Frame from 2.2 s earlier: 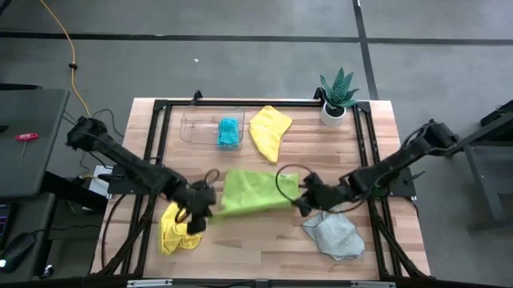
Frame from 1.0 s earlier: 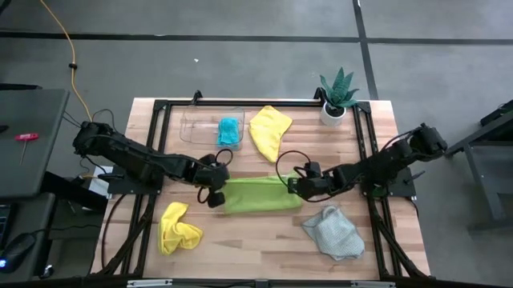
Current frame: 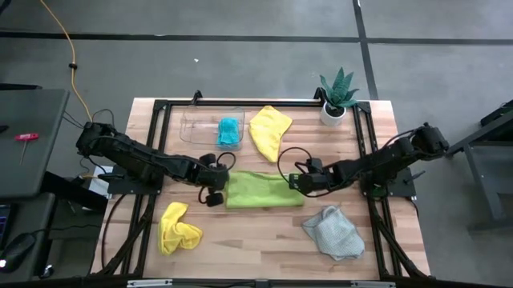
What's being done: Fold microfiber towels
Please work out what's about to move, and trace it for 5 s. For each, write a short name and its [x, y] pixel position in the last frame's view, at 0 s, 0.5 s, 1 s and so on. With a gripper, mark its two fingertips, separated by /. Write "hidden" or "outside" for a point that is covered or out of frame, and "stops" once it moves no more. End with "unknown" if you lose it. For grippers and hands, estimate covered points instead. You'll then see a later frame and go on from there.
green microfiber towel: [264, 190] [265, 190] [263, 191] [262, 192] [261, 193] [258, 196] [255, 199] [252, 202] stops
robot's left gripper: [222, 180]/[222, 183] [223, 178]/[224, 186] [227, 200]/[226, 208] [230, 203]/[228, 210] [226, 211]/[226, 211] [224, 211]/[224, 211] [217, 219]/[217, 219] [214, 214]/[214, 214] [214, 214]/[214, 214] [214, 214]/[214, 214] [211, 220]/[211, 220]
robot's right gripper: [297, 182]/[299, 182] [300, 170]/[310, 168] [302, 193]/[310, 188] [299, 198]/[305, 190] [297, 207]/[297, 197] [297, 210]/[296, 204] [298, 215]/[298, 215] [288, 216]/[287, 215] [288, 221]/[286, 212] [288, 219]/[288, 216] [291, 218]/[291, 217]

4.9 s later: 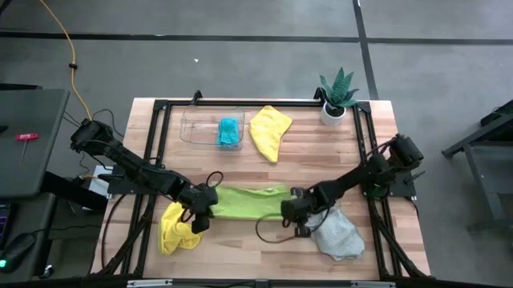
green microfiber towel: [252, 202] [246, 203] [247, 202] [247, 200] [247, 199] [247, 199] [247, 199] [247, 199] [247, 199] [250, 197] [267, 189]
robot's left gripper: [212, 218]/[212, 218] [214, 209]/[214, 209] [213, 205]/[213, 205] [213, 201]/[213, 201] [209, 196]/[210, 198] [200, 185]/[203, 191] [204, 196]/[206, 200] [200, 196]/[202, 200] [200, 194]/[202, 198] [200, 193]/[203, 197] [218, 183]/[219, 188]
robot's right gripper: [291, 219]/[291, 219] [285, 202]/[285, 202] [287, 194]/[287, 194] [287, 192]/[287, 192] [284, 190]/[288, 185] [301, 189]/[307, 183] [292, 197]/[298, 196] [282, 200]/[289, 198] [280, 196]/[287, 195] [285, 195]/[285, 195] [308, 184]/[308, 184]

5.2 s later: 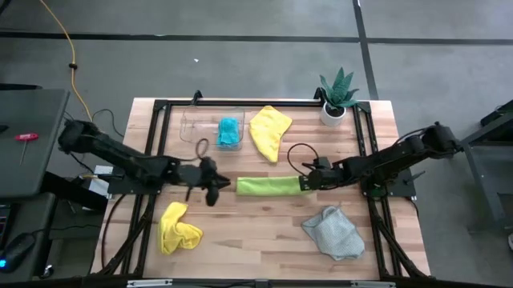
green microfiber towel: [273, 186] [273, 187] [270, 188] [261, 186] [257, 187] [256, 187] [255, 187] [252, 188] [252, 188] [251, 188] [248, 189]
robot's left gripper: [231, 182]/[231, 184] [247, 191]/[247, 191] [248, 190]/[248, 190] [250, 191]/[250, 191] [239, 187]/[239, 187] [235, 186]/[235, 186] [242, 193]/[242, 193] [233, 188]/[233, 188] [236, 174]/[236, 174] [248, 189]/[248, 189] [234, 190]/[234, 190]
robot's right gripper: [307, 184]/[307, 184] [306, 186]/[306, 186] [297, 186]/[297, 186] [270, 183]/[270, 183] [262, 182]/[262, 182] [258, 183]/[258, 183] [250, 184]/[250, 184] [242, 187]/[247, 187] [257, 183]/[263, 178] [275, 180]/[280, 172] [275, 181]/[280, 173]

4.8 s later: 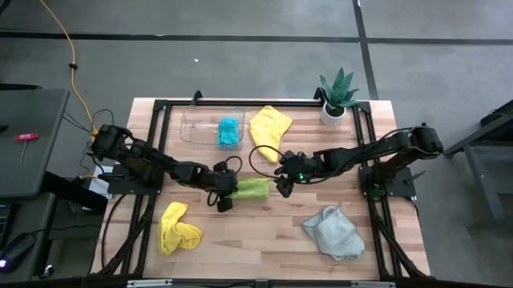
green microfiber towel: [248, 189] [246, 189] [246, 189] [246, 189] [244, 186] [239, 177] [213, 129] [196, 124] [195, 129] [200, 131] [202, 131]
robot's left gripper: [237, 190]/[237, 190] [235, 189]/[235, 189] [242, 194]/[241, 203] [247, 188]/[245, 203] [244, 182]/[243, 188] [240, 186]/[240, 187] [206, 132]/[206, 132] [198, 113]/[198, 113] [198, 123]/[198, 123] [203, 127]/[204, 127] [204, 131]/[206, 132]

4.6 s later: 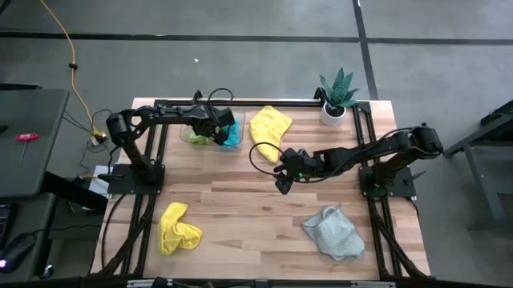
grey microfiber towel: [334, 234] [334, 234] [334, 234] [334, 234] [334, 234] [334, 234] [334, 234] [334, 234] [318, 217] [294, 205] [267, 199]
robot's left gripper: [203, 128]/[204, 128] [203, 131]/[207, 133] [213, 122]/[220, 127] [237, 132]/[240, 139] [234, 162]/[233, 171] [235, 164]/[235, 172] [235, 163]/[235, 171] [235, 163]/[235, 171] [237, 156]/[237, 164] [245, 161]/[246, 169] [254, 180]/[254, 190]
robot's right gripper: [274, 176]/[280, 168] [274, 176]/[280, 168] [274, 174]/[281, 167] [268, 172]/[275, 165] [301, 198]/[308, 191] [338, 212]/[349, 208] [335, 205]/[344, 205] [340, 203]/[341, 204] [313, 180]/[313, 180] [277, 176]/[277, 176] [270, 160]/[270, 160]

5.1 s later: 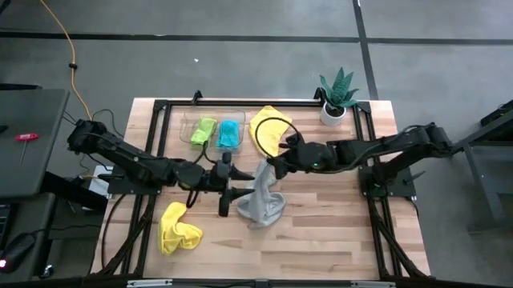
grey microfiber towel: [261, 198] [262, 195] [263, 193] [265, 191] [265, 191] [265, 191] [257, 182] [249, 172] [247, 175] [246, 181] [245, 187]
robot's left gripper: [255, 178]/[255, 189] [267, 190]/[267, 201] [247, 208]/[246, 218] [246, 217]/[247, 226] [246, 215]/[249, 224] [250, 215]/[251, 216] [234, 206]/[234, 206] [210, 160]/[210, 160] [195, 121]/[195, 121] [194, 140]/[194, 140] [204, 208]/[204, 208]
robot's right gripper: [267, 161]/[267, 161] [262, 156]/[262, 156] [276, 145]/[276, 145] [277, 143]/[277, 143] [277, 145]/[277, 145] [277, 145]/[277, 145] [288, 146]/[288, 146] [306, 146]/[306, 146] [318, 119]/[318, 119] [306, 152]/[306, 152] [300, 204]/[300, 204]

